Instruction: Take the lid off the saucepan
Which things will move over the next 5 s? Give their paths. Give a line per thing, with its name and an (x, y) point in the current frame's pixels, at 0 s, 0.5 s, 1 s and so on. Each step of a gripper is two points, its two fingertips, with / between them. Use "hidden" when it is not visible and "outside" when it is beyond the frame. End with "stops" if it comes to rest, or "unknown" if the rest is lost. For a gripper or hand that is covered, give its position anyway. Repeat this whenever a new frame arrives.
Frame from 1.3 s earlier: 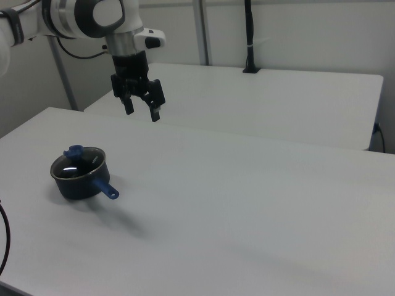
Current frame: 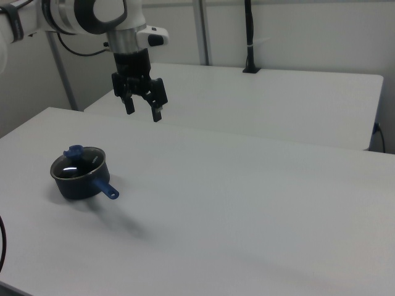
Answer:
glass lid with blue knob: (78, 162) (78, 162) (78, 162) (78, 162) (78, 162) (77, 162) (75, 162) (81, 159) (101, 149) (143, 163) (192, 183)
gripper: (158, 120)/(133, 114) (158, 121)/(133, 115) (140, 122)/(113, 119) (95, 125)/(71, 122) (88, 147)/(66, 144) (85, 153)/(64, 150) (82, 155)/(68, 154) (82, 150)/(68, 149) (102, 138)/(88, 136) (156, 149)/(140, 146) (202, 177)/(186, 174)

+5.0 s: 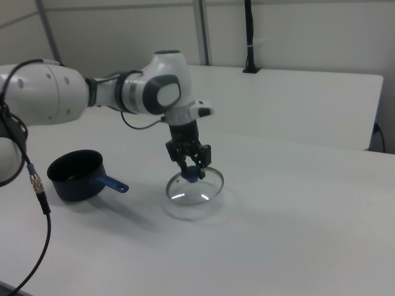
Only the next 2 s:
glass lid with blue knob: (194, 184) (198, 193) (198, 195) stops
gripper: (203, 178)/(187, 175) (206, 185)/(190, 182) (207, 190)/(191, 187) (210, 189)/(187, 184) (196, 154)/(172, 148)

